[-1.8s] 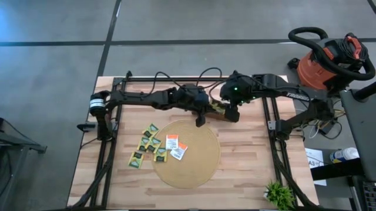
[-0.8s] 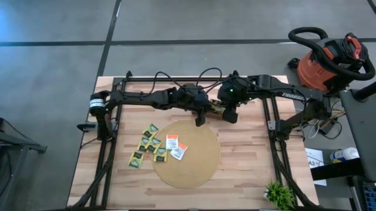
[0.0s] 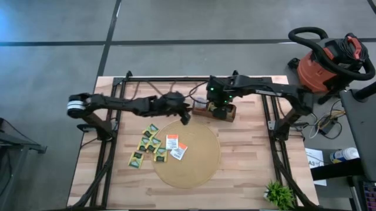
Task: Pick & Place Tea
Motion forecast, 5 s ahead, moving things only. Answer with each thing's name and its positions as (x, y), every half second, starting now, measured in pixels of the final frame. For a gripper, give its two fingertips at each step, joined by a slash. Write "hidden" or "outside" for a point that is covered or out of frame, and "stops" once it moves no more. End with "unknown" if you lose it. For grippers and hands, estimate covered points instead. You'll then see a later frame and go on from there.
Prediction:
robot's left gripper: (190, 106)/(193, 109) (168, 99)/(171, 101) (164, 97)/(167, 99) (164, 97)/(167, 99) (164, 97)/(167, 99) (164, 97)/(167, 99) (167, 102)/(169, 104) (147, 120)/(151, 121) (145, 122)/(148, 124) (143, 126)/(147, 127) (147, 130)/(150, 130)
robot's right gripper: (216, 105)/(216, 105) (216, 106)/(216, 106) (215, 108)/(215, 108) (218, 109)/(218, 109) (217, 107)/(217, 107) (218, 108)/(219, 106) (219, 104)/(220, 100) (219, 102)/(221, 98) (213, 113)/(214, 109) (209, 112)/(210, 109) (208, 112)/(209, 108)

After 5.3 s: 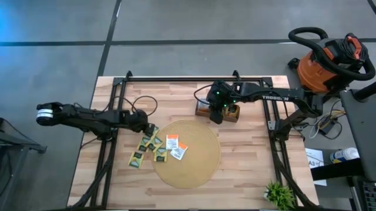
yellow-green tea bag: (152, 131) (152, 130) (154, 130) (157, 130) (165, 128) (166, 127) (166, 127) (167, 127) (170, 128) (171, 127) (172, 126)
yellow-green tea bag: (154, 144) (154, 144) (155, 143) (157, 142) (160, 141) (160, 141) (160, 141) stops
robot's left gripper: (147, 128)/(151, 129) (145, 129)/(149, 130) (147, 131)/(150, 132) (150, 131)/(150, 131) (159, 127)/(159, 127) (162, 125)/(162, 125) (156, 128)/(157, 129) (157, 127)/(159, 128) (164, 128)/(166, 129) (166, 128)/(166, 128) (167, 125)/(167, 125)
robot's right gripper: (208, 111)/(209, 108) (207, 111)/(208, 108) (206, 110)/(207, 108) (206, 110)/(207, 107) (205, 110)/(206, 107) (194, 113)/(194, 110) (182, 118)/(183, 114) (176, 123)/(177, 120) (176, 126)/(178, 124) (176, 126)/(178, 124) (182, 122)/(181, 118)

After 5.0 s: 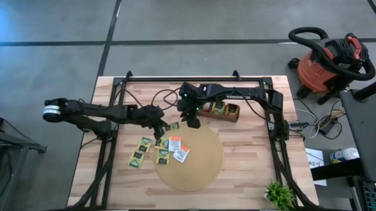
yellow-green tea bag: (172, 126) (176, 119) (179, 115) (179, 115) (180, 109) (183, 96) (186, 83) (187, 80) (188, 79) (187, 97) (186, 120)
robot's left gripper: (167, 125)/(167, 125) (174, 115)/(174, 115) (177, 113)/(177, 113) (176, 109)/(177, 110) (169, 101)/(170, 103) (160, 90)/(161, 91) (170, 85)/(170, 85) (179, 87)/(179, 88) (188, 87)/(187, 89) (188, 89)/(188, 89) (186, 99)/(186, 99)
robot's right gripper: (182, 122)/(181, 118) (179, 118)/(178, 112) (181, 119)/(181, 114) (181, 118)/(181, 117) (177, 109)/(177, 109) (183, 83)/(183, 83) (187, 81)/(187, 81) (188, 80)/(188, 80) (188, 80)/(188, 80) (186, 84)/(188, 83) (193, 93)/(197, 88)

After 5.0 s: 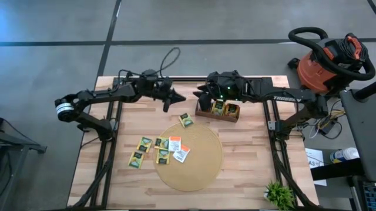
robot's left gripper: (186, 99)/(186, 99) (174, 101)/(174, 101) (173, 105)/(173, 105) (177, 112)/(178, 112) (179, 116)/(179, 116) (178, 116)/(179, 116) (177, 115)/(179, 116) (180, 118)/(182, 119) (181, 119)/(181, 119) (183, 116)/(183, 116) (186, 116)/(186, 116)
robot's right gripper: (193, 93)/(197, 88) (193, 113)/(197, 109) (190, 122)/(190, 121) (190, 125)/(190, 125) (189, 124)/(189, 124) (189, 124)/(189, 124) (189, 125)/(189, 125) (188, 124)/(188, 124) (187, 124)/(187, 124) (193, 118)/(193, 115) (194, 118)/(193, 112)

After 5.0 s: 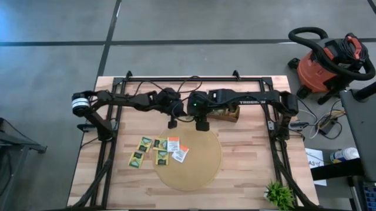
yellow-green tea bag: (188, 115) hidden hidden hidden hidden (202, 111) (216, 105) stops
robot's left gripper: (186, 116)/(186, 116) (190, 114)/(190, 114) (190, 116)/(190, 116) (190, 115)/(190, 115) (191, 114)/(190, 115) (181, 113)/(181, 116) (179, 112)/(179, 115) stops
robot's right gripper: (194, 118)/(193, 112) (193, 117)/(193, 112) (193, 115)/(193, 113) (194, 116)/(194, 115) (195, 117)/(195, 117) (210, 112)/(210, 112) (219, 107)/(219, 107) (220, 111)/(220, 111) (221, 112)/(221, 112) (221, 109)/(221, 109) (219, 108)/(219, 108)

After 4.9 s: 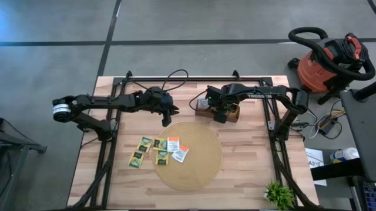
robot's left gripper: (179, 110)/(179, 113) (178, 110)/(179, 112) (172, 115)/(172, 118) (160, 131)/(160, 133) (168, 138)/(167, 141) (170, 142)/(169, 145) (170, 142)/(169, 145) (171, 141)/(171, 144) (173, 140)/(173, 143) stops
robot's right gripper: (219, 109)/(219, 109) (218, 108)/(218, 107) (216, 108)/(218, 104) (205, 122)/(206, 119) (189, 135)/(192, 133) (182, 150)/(185, 149) (177, 150)/(180, 149) stops

